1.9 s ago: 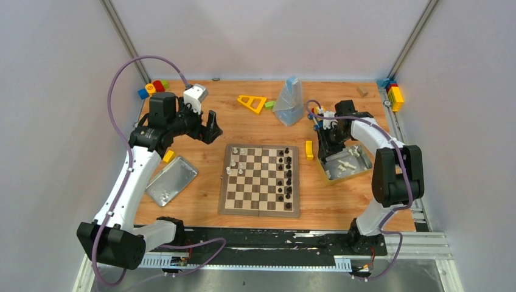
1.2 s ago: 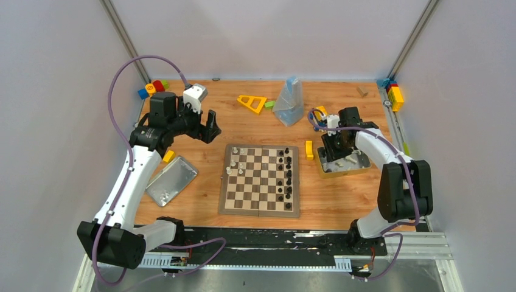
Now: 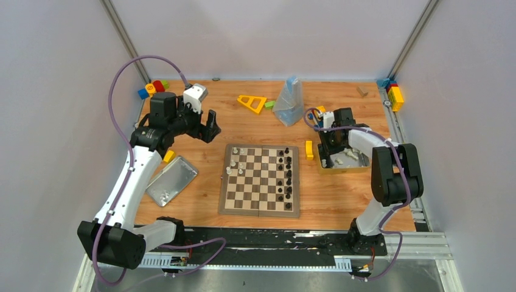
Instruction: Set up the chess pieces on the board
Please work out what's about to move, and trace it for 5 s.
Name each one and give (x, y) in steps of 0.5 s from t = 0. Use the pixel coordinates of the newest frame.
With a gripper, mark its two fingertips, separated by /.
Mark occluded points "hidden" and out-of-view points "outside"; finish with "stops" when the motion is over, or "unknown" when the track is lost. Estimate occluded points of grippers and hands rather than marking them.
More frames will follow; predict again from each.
black chess pawn: hidden hidden hidden hidden (293, 142) (274, 145) (271, 145) (271, 144) (271, 144) (271, 142) (269, 130)
robot's left gripper: (201, 119)/(220, 129) (200, 120)/(220, 130) (200, 120)/(219, 130) (205, 121)/(223, 132) (241, 131)/(249, 139) (263, 136)/(266, 137) (270, 143)/(272, 141) (272, 143)/(273, 143) (272, 144)/(273, 143) (271, 140)/(271, 140) (268, 129)/(267, 129)
robot's right gripper: (324, 154)/(328, 152) (323, 151)/(327, 150) (325, 149)/(326, 148) (327, 152)/(329, 151) (290, 144)/(291, 143) (273, 148)/(274, 147) (271, 147)/(272, 145) (271, 146)/(272, 145) (271, 147)/(272, 145) (273, 140)/(278, 132) (271, 123)/(274, 120)

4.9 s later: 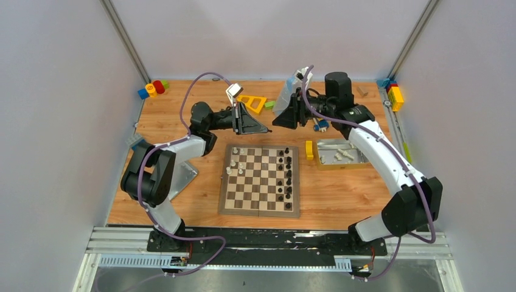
black chess pawn: (269, 131) (267, 127) (267, 127) (267, 127) (267, 127) (270, 132) (278, 156) hidden hidden hidden hidden
robot's left gripper: (268, 129)/(268, 129) (266, 126)/(266, 126) (266, 126)/(266, 126) (266, 125)/(266, 125) (266, 125)/(266, 125) (260, 122)/(260, 127) (232, 107)/(243, 118) (198, 112)/(216, 118) (191, 114)/(209, 118) stops
robot's right gripper: (273, 123)/(276, 119) (268, 126)/(270, 123) (268, 126)/(268, 125) (268, 127)/(268, 126) (268, 127)/(268, 126) (273, 132)/(273, 131) (281, 155)/(281, 154) (283, 170)/(284, 168) stops

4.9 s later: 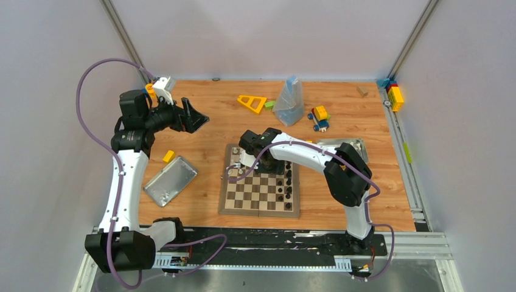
robot's right gripper: (283, 173)/(283, 172) (282, 174)/(283, 173) (282, 176)/(282, 173) (281, 175)/(281, 172) (281, 175)/(281, 173) (280, 175)/(280, 173) (279, 176)/(279, 171) (275, 157)/(277, 150) (324, 156)/(334, 147) (329, 163)/(339, 153) (330, 169)/(336, 163)

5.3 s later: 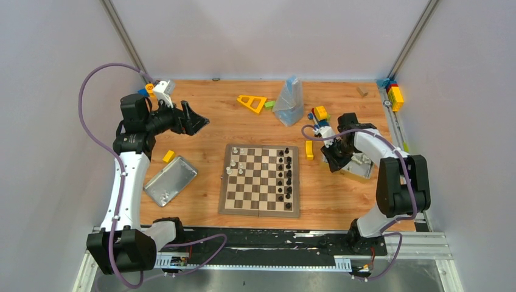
yellow metal tin of chess pieces: (349, 161) (344, 171) (339, 167) (336, 164) (333, 164) (330, 166) (330, 166) (332, 166) stops
robot's right gripper: (332, 171)/(334, 169) (325, 166)/(325, 166) (315, 157)/(318, 157) (330, 160)/(334, 159) (333, 185)/(334, 184) (318, 170)/(321, 168) (327, 153)/(331, 151) (335, 168)/(339, 166) (332, 165)/(339, 162) (323, 156)/(330, 153) (320, 153)/(325, 149)

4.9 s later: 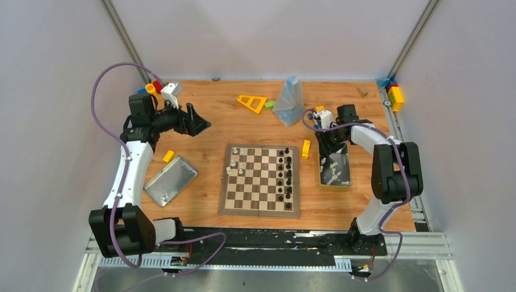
yellow metal tin of chess pieces: (335, 165) (333, 164) (331, 162) (331, 161) (337, 171) (342, 182) (331, 179) (328, 177) stops
robot's right gripper: (321, 153)/(326, 149) (318, 151)/(322, 146) (317, 151)/(320, 146) (322, 153)/(325, 149) (342, 179)/(346, 175) (332, 195)/(336, 191) (321, 168)/(325, 166) (328, 161)/(334, 157) stops

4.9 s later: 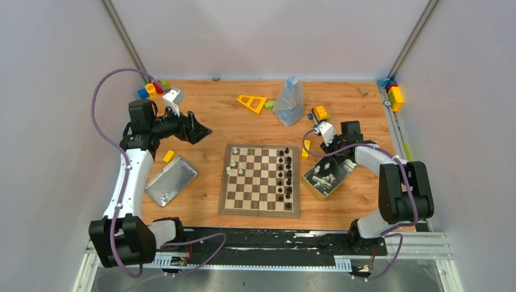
black chess pawn: hidden hidden hidden (269, 151) (264, 151) (264, 151) (264, 150) (264, 150) (264, 150) (264, 148) (259, 136)
robot's left gripper: (196, 123)/(211, 130) (196, 123)/(211, 131) (209, 124)/(220, 137) (249, 131)/(254, 144) (258, 141)/(261, 149) (264, 144)/(265, 149) (264, 146)/(265, 150) (265, 148)/(266, 149) (266, 147)/(266, 148) (260, 144)/(260, 145) (256, 133)/(256, 134)
robot's right gripper: (329, 158)/(332, 155) (331, 159)/(332, 158) (315, 151)/(316, 150) (272, 153)/(272, 152) (265, 153)/(265, 152) (265, 154)/(265, 152) (265, 152)/(265, 151) (265, 152)/(265, 151) (264, 154)/(267, 148) (275, 135)/(279, 129) (267, 132)/(269, 130)

